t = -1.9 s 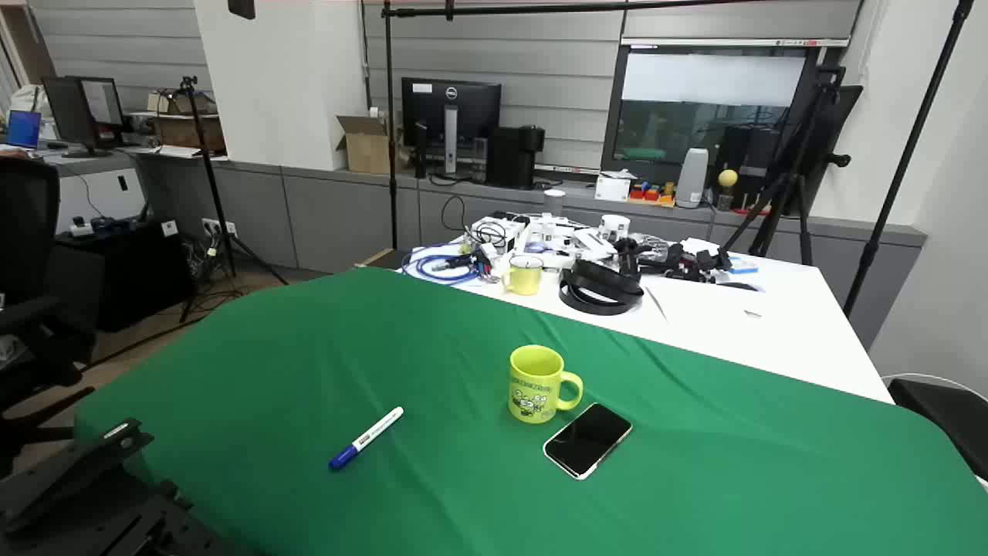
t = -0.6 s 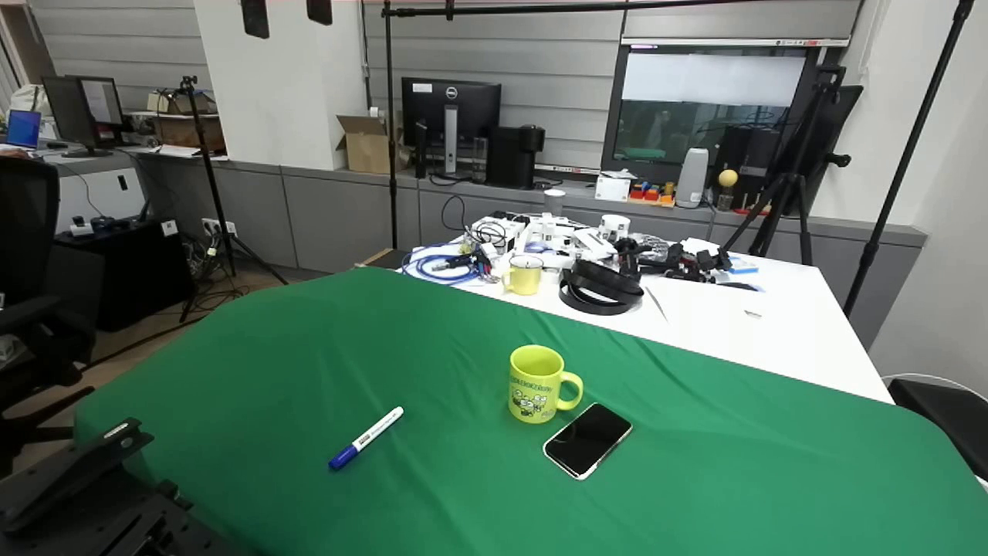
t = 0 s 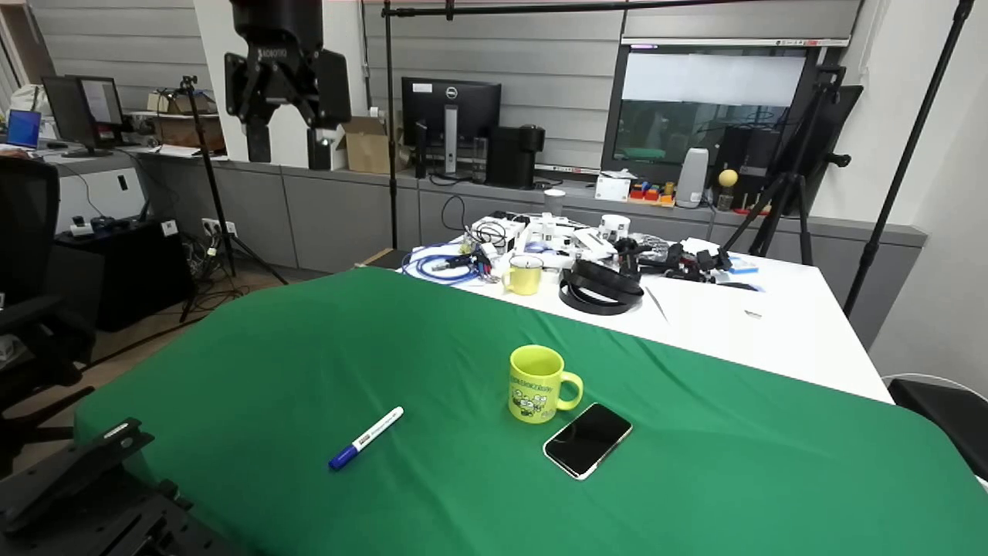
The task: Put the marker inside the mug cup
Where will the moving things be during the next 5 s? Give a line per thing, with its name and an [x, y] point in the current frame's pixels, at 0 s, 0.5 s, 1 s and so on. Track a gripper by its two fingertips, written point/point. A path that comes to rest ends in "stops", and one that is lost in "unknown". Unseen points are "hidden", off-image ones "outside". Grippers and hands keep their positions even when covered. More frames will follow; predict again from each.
gripper: [320, 168]/[265, 161] [321, 184]/[266, 176] [360, 234]/[312, 218] [375, 325]/[327, 309] [408, 356]/[366, 338] [386, 368]/[350, 347] [385, 375]/[349, 353] [377, 400]/[340, 380] [387, 420]/[350, 399] [389, 438]/[352, 415] [383, 447]/[361, 432]

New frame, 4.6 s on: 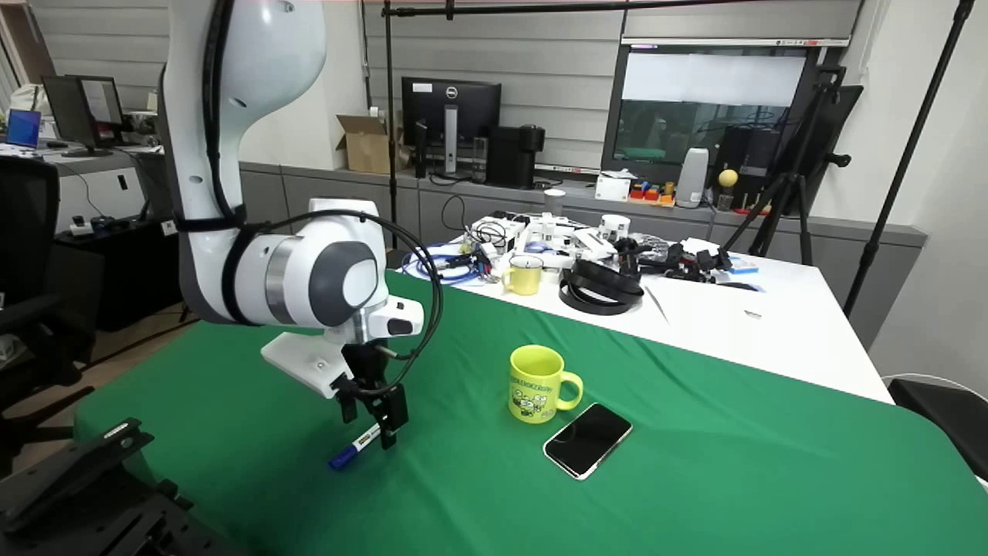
white marker with blue cap: [366, 439] [375, 436] [384, 433] [404, 412] [426, 377] [439, 351] [432, 352] [421, 359] [429, 345] [450, 321] [489, 282]
gripper: [389, 440]/[352, 417] [381, 445]/[362, 433] [379, 440]/[372, 435] [413, 416]/[406, 412] [420, 377]/[415, 372] [448, 355]/[446, 349] [426, 365]/[430, 357] [414, 361]/[422, 353] [424, 345]/[434, 337] [425, 344]/[435, 336] [465, 298]/[474, 291]

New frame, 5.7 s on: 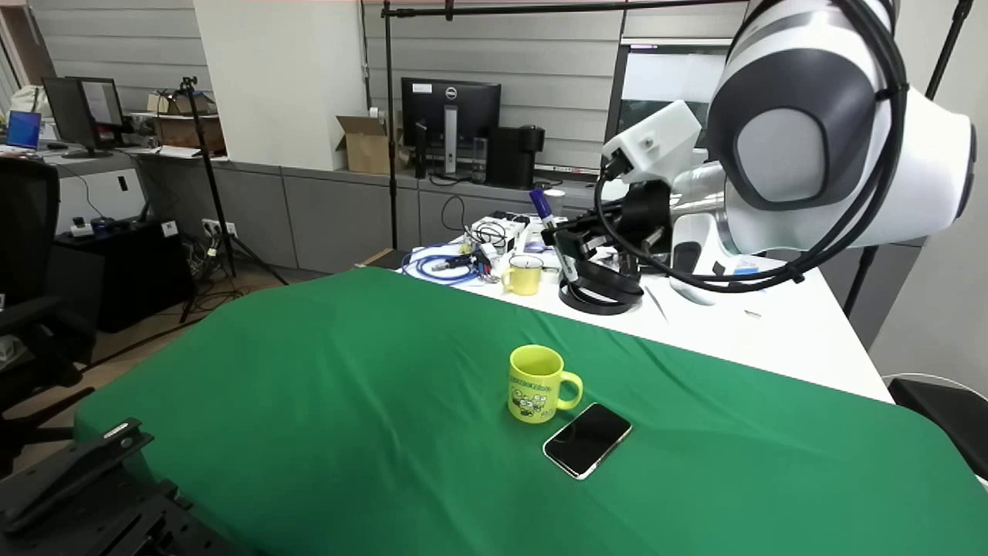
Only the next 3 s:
white marker with blue cap: [554, 235] [557, 252] [552, 278] [546, 304] [540, 331] [535, 359] [531, 375]
gripper: [546, 241]/[554, 235] [550, 256]/[558, 251] [532, 295]/[539, 290] [532, 311]/[538, 306] [534, 335]/[541, 331] [530, 324]/[544, 315] [509, 252]/[538, 232]

